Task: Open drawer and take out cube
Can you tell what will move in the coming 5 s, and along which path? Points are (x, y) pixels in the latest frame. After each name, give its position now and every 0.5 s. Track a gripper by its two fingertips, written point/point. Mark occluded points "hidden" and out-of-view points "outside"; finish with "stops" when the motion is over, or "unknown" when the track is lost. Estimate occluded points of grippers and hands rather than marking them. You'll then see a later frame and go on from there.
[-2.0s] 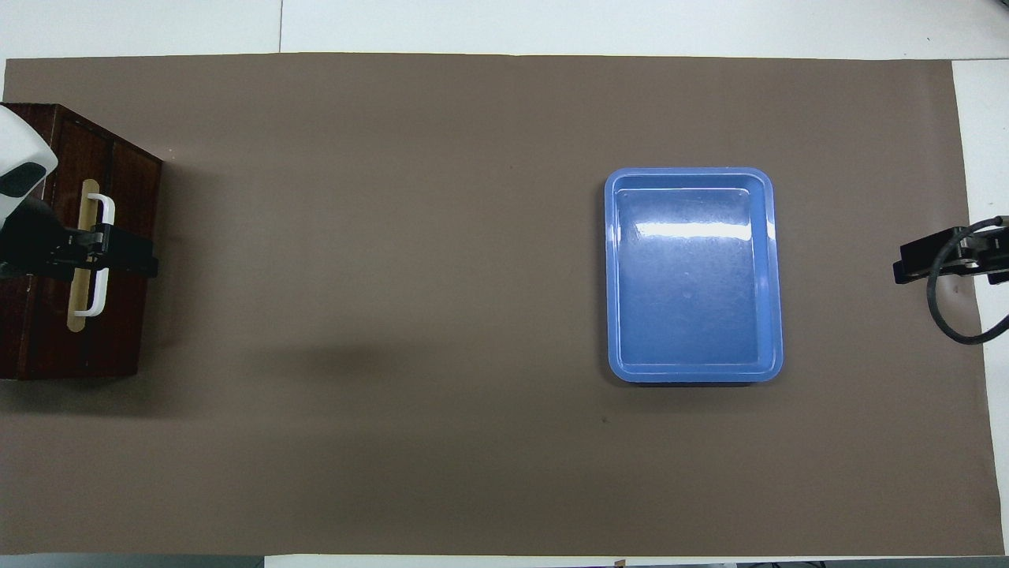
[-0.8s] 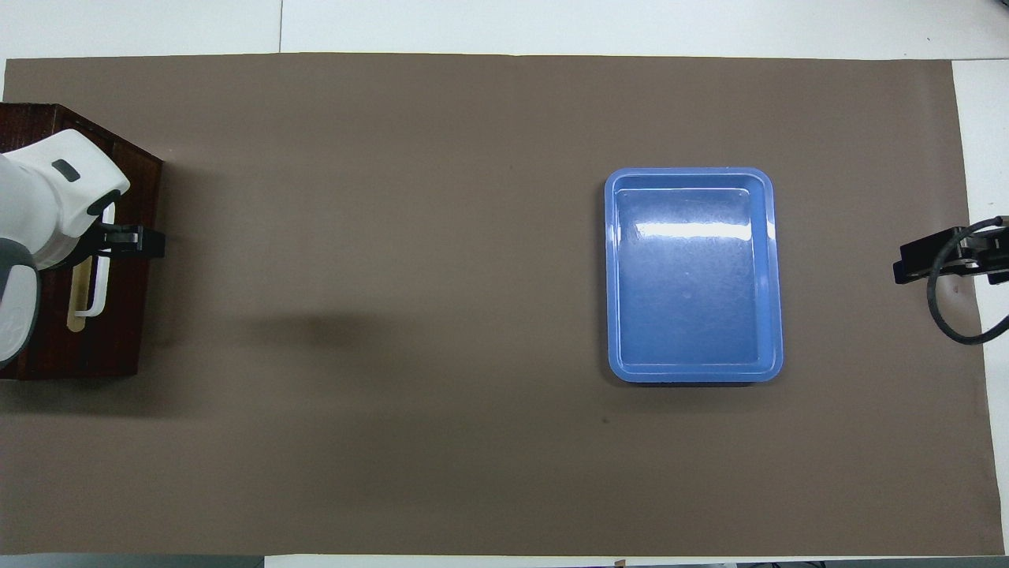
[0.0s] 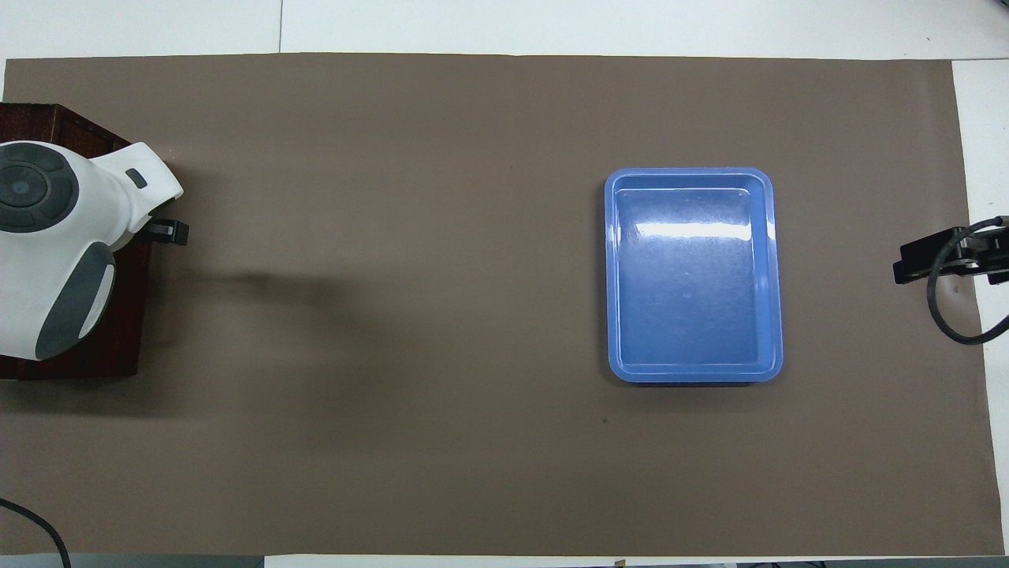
wooden drawer with white handle: (73, 246) (73, 246) (73, 246) (80, 248) (95, 249) stops
robot's left gripper: (162, 233)/(85, 222) (154, 239)/(79, 230) (165, 247)/(93, 239) (187, 248)/(116, 238) (232, 253)/(163, 239) (260, 259)/(192, 241) (253, 238)/(179, 230) (112, 177)/(46, 225) (85, 169)/(62, 238) (83, 194)/(68, 261) (79, 203)/(71, 269)

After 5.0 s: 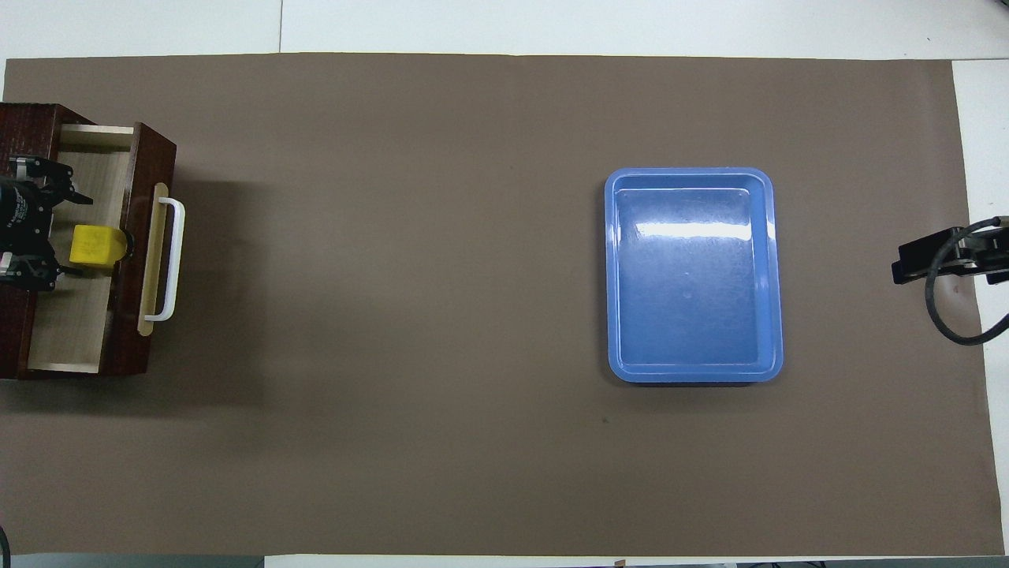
yellow cube: (98, 245) (98, 245) (98, 245) (98, 245) (98, 245) (83, 236) (87, 224) (181, 224) (279, 244) (324, 239) (351, 240)
robot's left gripper: (79, 203)/(70, 269) (82, 207)/(75, 272) (80, 211)/(73, 275) (83, 216)/(77, 272) (85, 226)/(81, 262) (76, 221)/(72, 258) (38, 198)/(31, 240) (172, 201)/(167, 243) (264, 226)/(260, 266) (317, 218)/(319, 258) (333, 219)/(336, 258)
robot's right gripper: (989, 273)/(901, 272) (989, 273)/(901, 273) (987, 277)/(900, 277) (981, 281)/(897, 281) (950, 290)/(867, 268) (857, 314)/(796, 264) (737, 306)/(701, 240) (624, 298)/(604, 231) (560, 295)/(549, 228) (484, 300)/(488, 235) (425, 293)/(429, 229)

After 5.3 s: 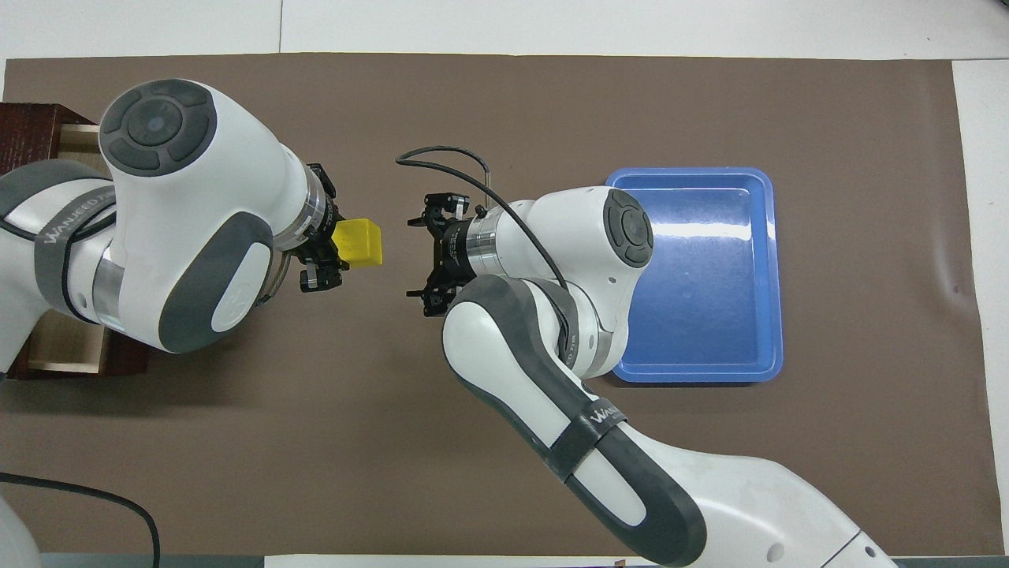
yellow cube: (356, 243) (357, 245) (358, 246) (360, 246) (362, 248) (364, 249) (363, 248) (440, 210) (541, 168) (663, 202) (691, 248)
robot's left gripper: (336, 223)/(339, 262) (337, 228)/(339, 266) (337, 228)/(340, 266) (338, 229)/(341, 267) (338, 230)/(341, 268) (342, 233)/(345, 271) (340, 224)/(344, 273) (327, 207)/(331, 274) (231, 190)/(228, 257) (145, 191)/(130, 256) (112, 194)/(93, 259)
robot's right gripper: (413, 290)/(414, 226) (389, 287)/(387, 223) (378, 283)/(377, 217) (368, 293)/(366, 227) (367, 293)/(365, 228) (369, 271)/(369, 232) (371, 270)/(370, 231) (393, 254)/(394, 215) (551, 189)/(553, 151) (669, 222)/(667, 185) (697, 267)/(692, 231)

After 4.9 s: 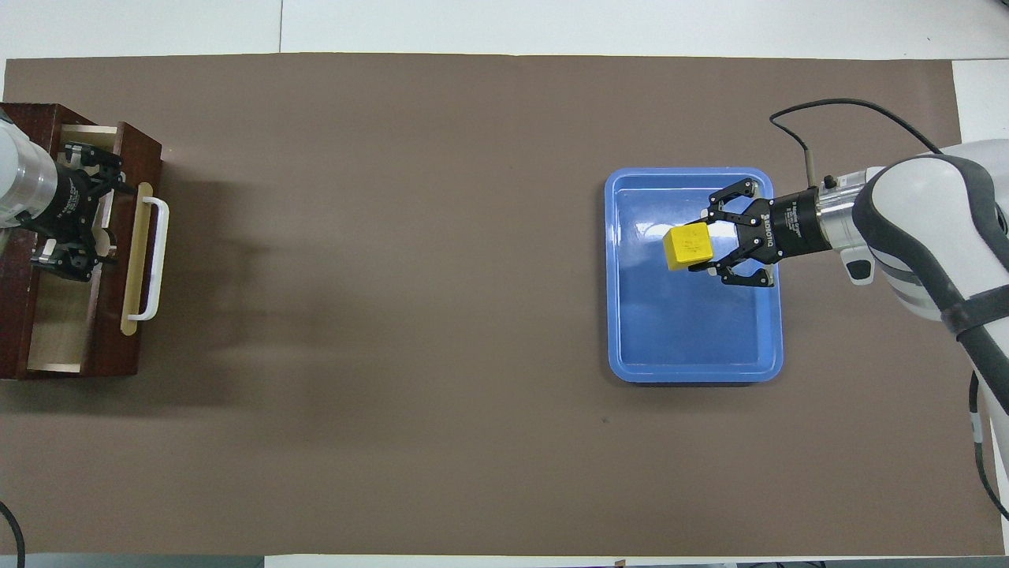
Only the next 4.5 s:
wooden drawer with white handle: (96, 249) (83, 248) (82, 248) (82, 248) (80, 247) stops
yellow cube: (687, 246) (704, 255) (673, 284) (649, 302) (652, 316) (645, 318) stops
robot's left gripper: (125, 193)/(107, 258) (65, 199)/(41, 264) (62, 200)/(37, 266) (102, 207)/(87, 274) (99, 221)/(84, 286) (67, 225)/(49, 290) (57, 214)/(27, 280) (59, 217)/outside (118, 261)/(38, 280) (144, 261)/(61, 275)
robot's right gripper: (689, 265)/(684, 229) (707, 274)/(702, 238) (675, 301)/(670, 267) (651, 319)/(647, 285) (654, 332)/(650, 299) (645, 333)/(641, 300) (647, 339)/(642, 297) (653, 340)/(648, 284) (736, 283)/(718, 218) (856, 235)/(798, 194)

